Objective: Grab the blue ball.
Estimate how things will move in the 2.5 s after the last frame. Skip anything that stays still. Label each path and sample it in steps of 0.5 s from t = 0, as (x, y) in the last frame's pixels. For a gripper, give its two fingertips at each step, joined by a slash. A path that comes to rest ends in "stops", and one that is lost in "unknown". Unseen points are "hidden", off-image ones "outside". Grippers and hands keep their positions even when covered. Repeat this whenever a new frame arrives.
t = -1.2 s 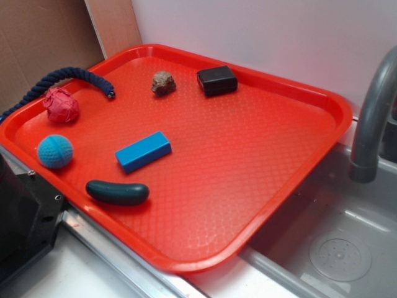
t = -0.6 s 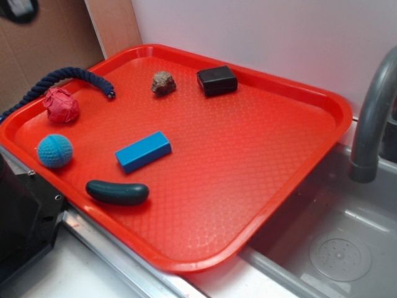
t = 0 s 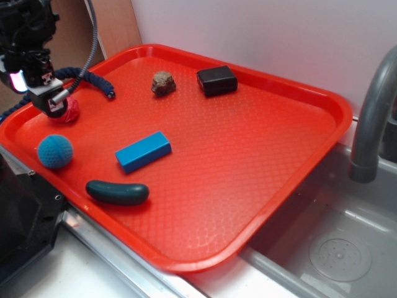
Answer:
blue ball: (55, 151) (55, 151) (60, 157) (51, 139) (57, 79) (66, 25)
black robot gripper: (20, 89)/(55, 112) (25, 99)/(58, 122) (42, 138)/(70, 162) (38, 133)/(65, 155) (43, 71)/(74, 92) (51, 17)/(87, 36)

